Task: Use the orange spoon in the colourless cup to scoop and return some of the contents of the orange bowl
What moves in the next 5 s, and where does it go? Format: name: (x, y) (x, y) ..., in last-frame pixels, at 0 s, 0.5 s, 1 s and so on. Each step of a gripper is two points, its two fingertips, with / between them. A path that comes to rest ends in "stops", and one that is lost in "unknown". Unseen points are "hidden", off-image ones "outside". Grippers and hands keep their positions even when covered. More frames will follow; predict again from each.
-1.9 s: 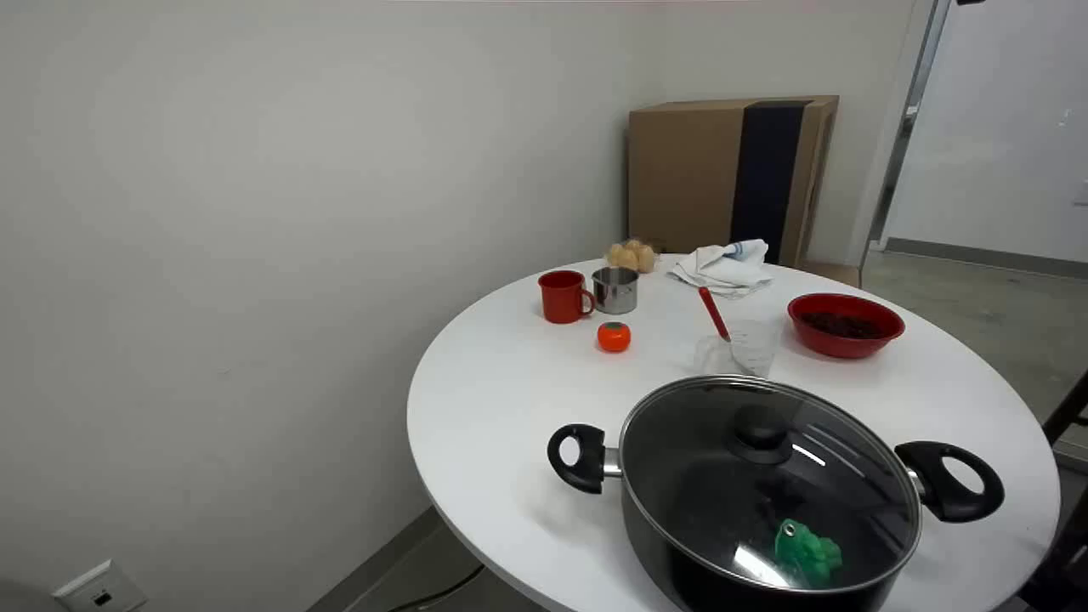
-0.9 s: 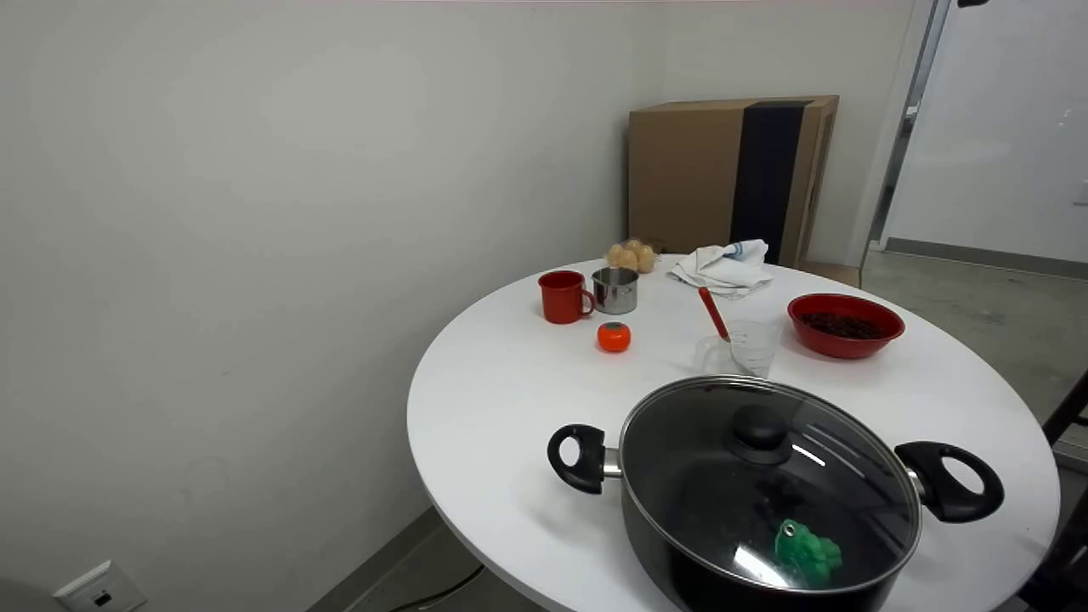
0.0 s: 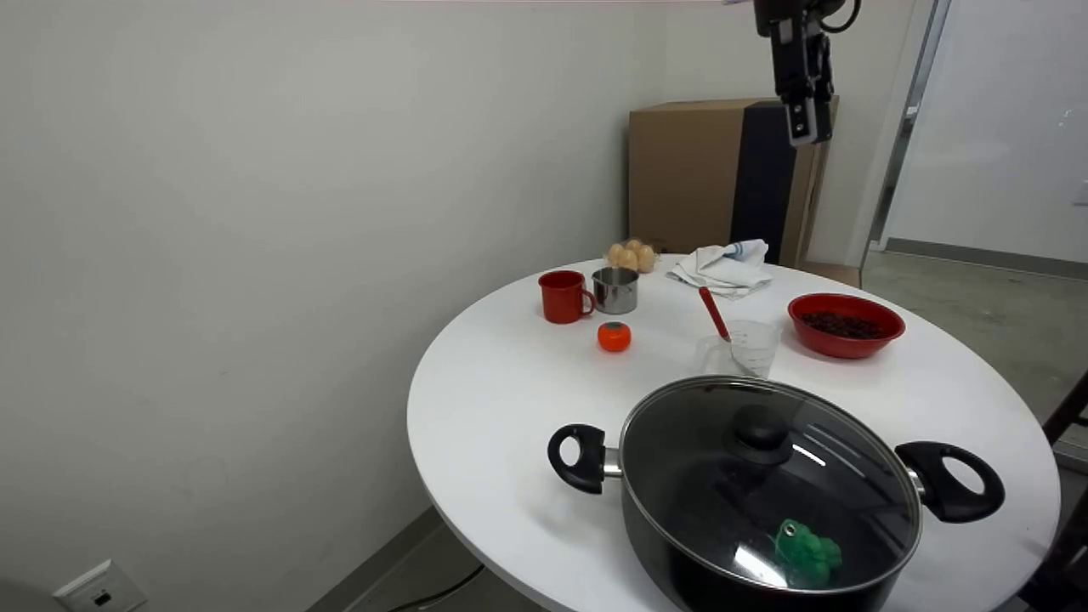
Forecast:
gripper: (822, 142)/(805, 146) (786, 172)/(791, 187) (754, 207)/(757, 227) (727, 223)/(726, 243) (716, 249)/(718, 271) (721, 266)/(729, 288) (721, 277)/(730, 300) (714, 284)/(724, 308) (714, 290)/(721, 308) (711, 297)/(713, 302) (706, 280)/(708, 286)

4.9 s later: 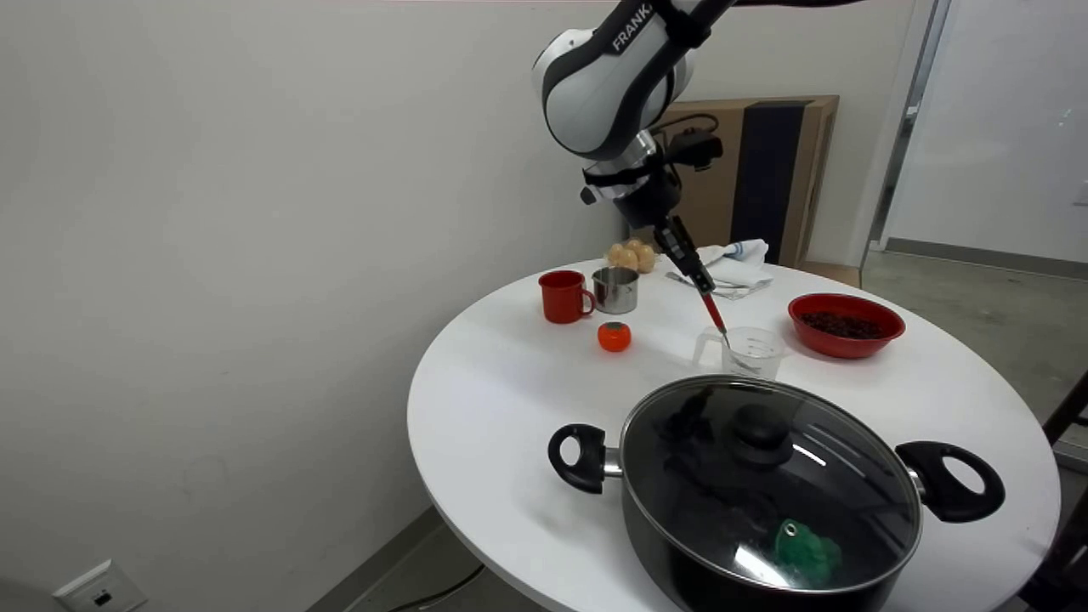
orange-handled spoon: (724, 330) (727, 279) (755, 217) (794, 208) (810, 221) (798, 233) (802, 237) (818, 238) (806, 260) (797, 270) (794, 284)
gripper: (706, 285)/(708, 290) (716, 233)/(717, 237) (751, 159)/(750, 161) (807, 154)/(805, 157) (814, 169)/(811, 171) (802, 182)/(800, 184) (790, 176)/(787, 179) (827, 174)/(823, 177) (809, 211)/(806, 214) (801, 222)/(797, 225) (796, 239)/(792, 242)

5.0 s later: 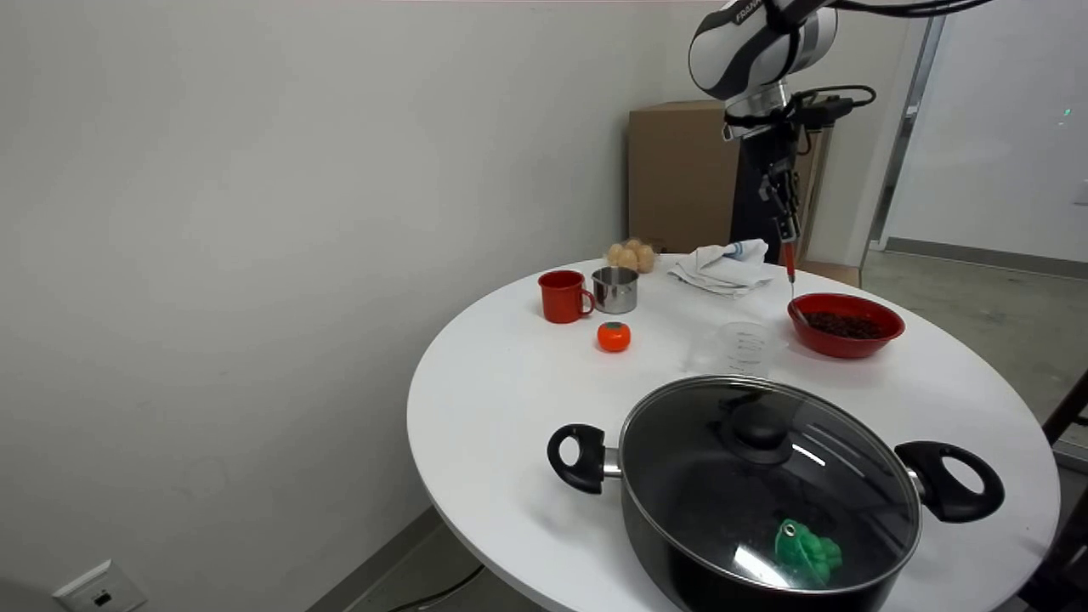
orange-handled spoon: (794, 284) (802, 290) (801, 297) (800, 304) (799, 311) (813, 300) (814, 287) (811, 275) (817, 256) (824, 238) (829, 227)
gripper: (796, 239)/(792, 242) (804, 249)/(800, 253) (812, 256)/(809, 261) (792, 277)/(791, 282) (774, 279)/(774, 285) (783, 269)/(784, 275) (791, 257)/(793, 263) (780, 246)/(781, 253) (776, 232)/(777, 238) (789, 207)/(790, 213) (791, 190)/(792, 196)

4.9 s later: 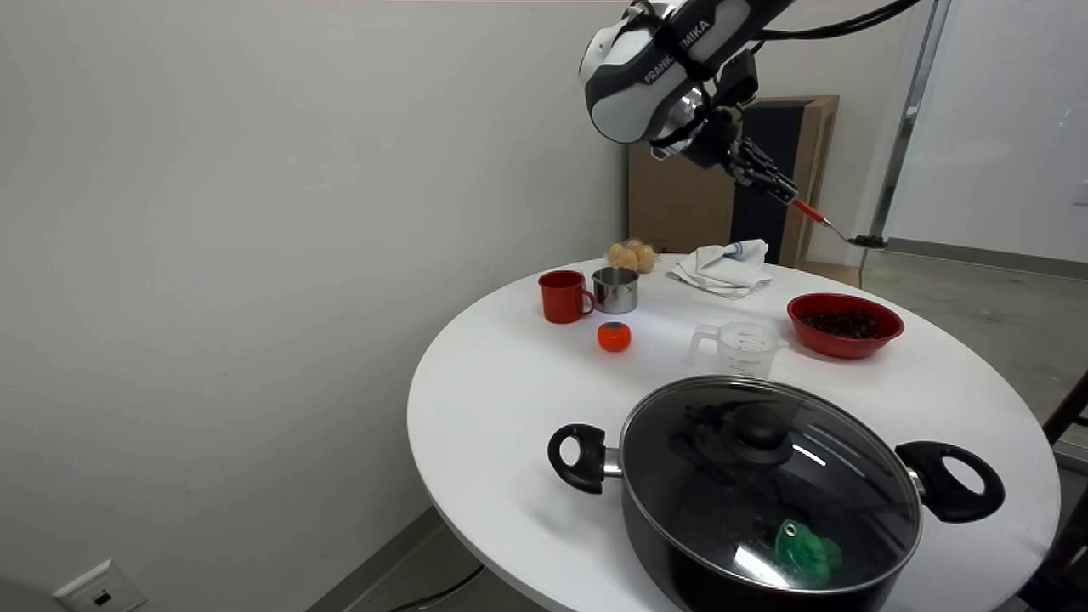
orange-handled spoon: (830, 224) (826, 235) (822, 245) (817, 255) (813, 258) (810, 260) (818, 255) (820, 253) (807, 248) (795, 243) (790, 245)
gripper: (793, 192)/(794, 198) (781, 195)/(782, 201) (781, 213)/(781, 218) (787, 215)/(786, 220) (784, 229)/(782, 232) (796, 221)/(793, 223) (804, 213)/(800, 215) (812, 211)/(808, 211) (820, 207)/(815, 208) (810, 204)/(806, 206) (768, 190)/(764, 193)

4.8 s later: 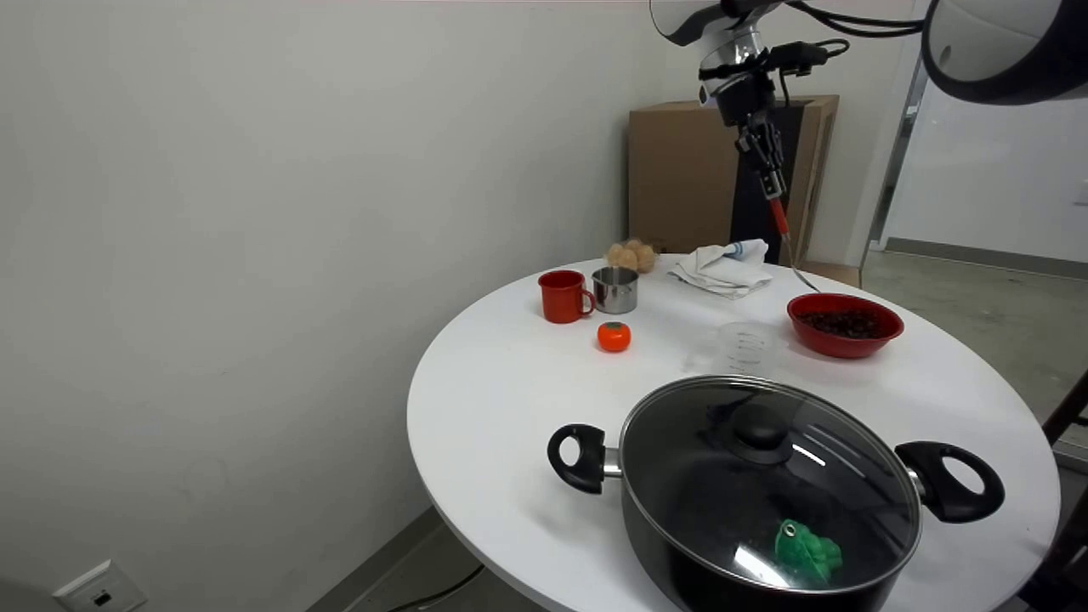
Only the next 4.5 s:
orange-handled spoon: (787, 240) (794, 252) (802, 264) (809, 276) (816, 288) (822, 300) (819, 306) (815, 312) stops
gripper: (782, 197)/(778, 199) (769, 189)/(765, 192) (791, 215)/(787, 218) (802, 237)/(798, 241) (813, 251)/(809, 254) (808, 262)/(805, 266) (789, 278)/(787, 282) (790, 284)/(786, 294) (785, 240)/(769, 252) (750, 143)/(716, 147)

